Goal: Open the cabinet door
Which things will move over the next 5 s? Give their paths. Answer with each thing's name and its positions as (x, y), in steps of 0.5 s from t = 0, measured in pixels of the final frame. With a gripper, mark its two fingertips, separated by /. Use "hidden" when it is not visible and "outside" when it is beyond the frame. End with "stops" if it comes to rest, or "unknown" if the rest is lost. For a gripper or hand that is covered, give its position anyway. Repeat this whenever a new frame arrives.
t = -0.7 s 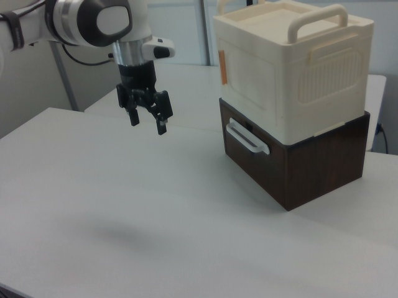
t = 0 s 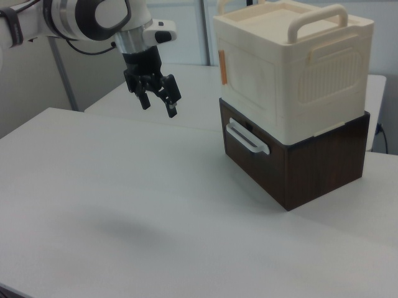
gripper: (173, 115)/(149, 108) (186, 102)/(162, 95) (202, 92)/(179, 85) (214, 84)/(192, 75) (223, 82)/(202, 72) (231, 75)/(209, 67) (232, 70)/(211, 62) (233, 69)/(212, 62) (233, 68)/(212, 62) stops

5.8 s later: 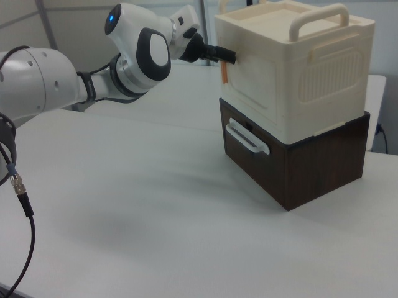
cream cabinet door with orange handle: (248, 79) (248, 79) (247, 80) (247, 80) (246, 81) (239, 85) (233, 88) (229, 92) (225, 97) (222, 102) (221, 103)
gripper: (237, 61)/(219, 59) (231, 58)/(221, 58) (228, 59)/(221, 59) (225, 63)/(220, 62) (222, 65)/(218, 64) (209, 72)/(205, 71) (195, 81)/(190, 79) (181, 94)/(176, 93) (174, 113)/(162, 112) (180, 123)/(151, 118) (163, 123)/(133, 117)

